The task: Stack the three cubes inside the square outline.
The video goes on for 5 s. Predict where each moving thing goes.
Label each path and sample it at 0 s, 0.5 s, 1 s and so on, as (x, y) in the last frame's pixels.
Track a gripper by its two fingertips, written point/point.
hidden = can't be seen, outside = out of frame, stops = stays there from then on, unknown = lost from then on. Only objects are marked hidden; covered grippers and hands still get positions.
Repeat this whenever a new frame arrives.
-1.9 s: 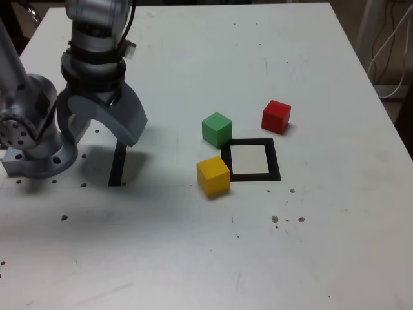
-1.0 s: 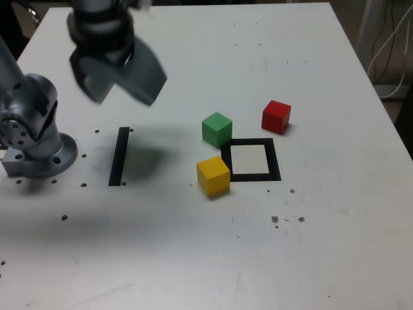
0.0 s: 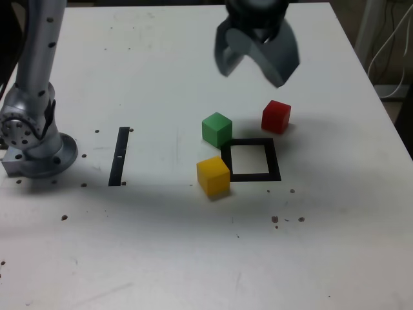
red cube: (276, 117) (276, 117) (276, 117) (272, 117) (267, 113) (259, 116) (249, 136) (248, 148) stops
gripper: (282, 96)/(236, 69) (293, 125)/(254, 99) (290, 131)/(261, 113) (273, 123)/(261, 116) (275, 110)/(262, 104) (256, 128)/(242, 124) (253, 146)/(239, 142) (252, 158)/(238, 155) (287, 165)/(238, 155) (281, 156)/(226, 143) (262, 132)/(201, 120)

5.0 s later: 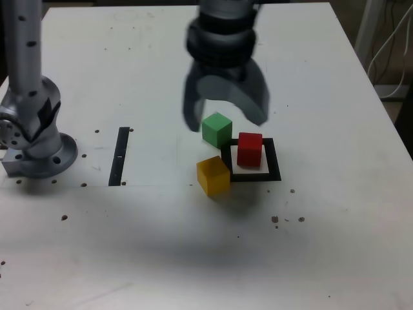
yellow cube: (214, 176) (214, 176) (214, 176) (213, 176) (211, 176) (212, 177) (206, 180) (190, 184) (185, 185) stops
gripper: (262, 132)/(201, 120) (241, 171)/(180, 160) (243, 190)/(187, 177) (235, 196)/(190, 184) (228, 191)/(193, 182) (220, 193)/(194, 186) (209, 178)/(186, 172) (231, 150)/(197, 140) (225, 150)/(164, 134) (220, 196)/(159, 178) (214, 209)/(160, 192)

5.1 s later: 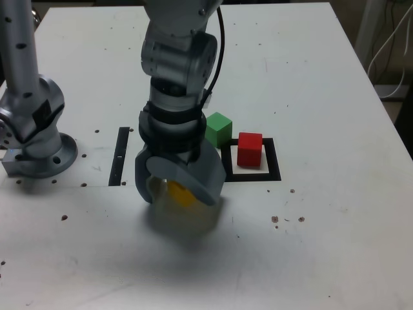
yellow cube: (185, 185) (178, 187) (180, 184) (183, 147) (219, 104) (239, 111) (248, 121) (251, 126) (250, 129) stops
gripper: (210, 209)/(160, 193) (196, 201)/(164, 192) (183, 196)/(170, 192) (185, 160)/(175, 157) (221, 117)/(211, 115) (240, 124)/(229, 122) (254, 133)/(243, 131) (252, 141)/(240, 138) (261, 146)/(240, 140) (272, 153)/(238, 143) (290, 151)/(234, 137)

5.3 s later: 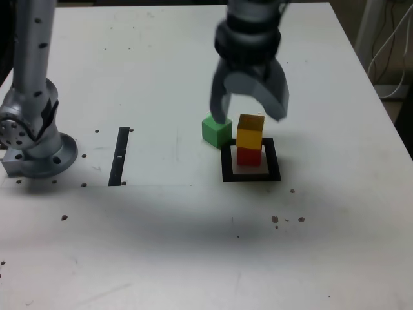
green cube: (217, 130) (217, 130) (217, 130) (217, 130) (217, 130) (216, 130) (216, 129) (207, 126) (199, 122) (193, 108) (205, 88)
gripper: (285, 125)/(227, 113) (230, 75)/(174, 57) (224, 107)/(175, 82) (228, 135)/(183, 107) (226, 143)/(184, 114) (227, 148)/(185, 120) (225, 149)/(188, 124) (211, 147)/(187, 130) (197, 135)/(185, 127) (191, 123)/(179, 116) (198, 92)/(187, 87)

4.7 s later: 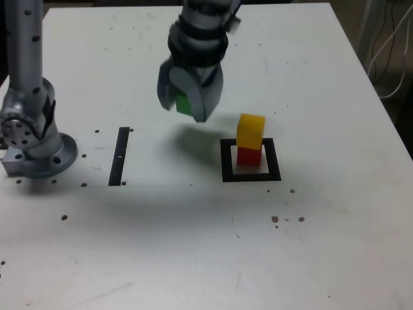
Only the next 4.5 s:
green cube: (191, 99) (215, 80) (230, 78) (243, 90) (250, 101) (251, 105) (252, 109) stops
gripper: (191, 112)/(179, 106) (215, 83)/(206, 80) (229, 90)/(219, 87) (242, 106)/(233, 103) (246, 113)/(236, 110) (249, 119)/(237, 114) (255, 124)/(239, 117) (272, 134)/(238, 121) (290, 136)/(234, 113) (267, 86)/(204, 68)

